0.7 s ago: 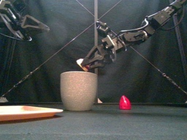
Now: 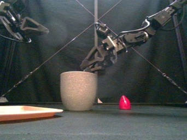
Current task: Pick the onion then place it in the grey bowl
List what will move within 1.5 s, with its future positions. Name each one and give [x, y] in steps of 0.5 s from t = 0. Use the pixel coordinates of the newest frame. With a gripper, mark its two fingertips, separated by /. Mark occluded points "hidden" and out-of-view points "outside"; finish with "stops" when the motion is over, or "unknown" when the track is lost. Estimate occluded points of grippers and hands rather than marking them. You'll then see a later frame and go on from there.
right gripper: [81, 67]/[84, 71] [99, 37]/[98, 46] [122, 30]/[117, 40] [124, 28]/[119, 39]

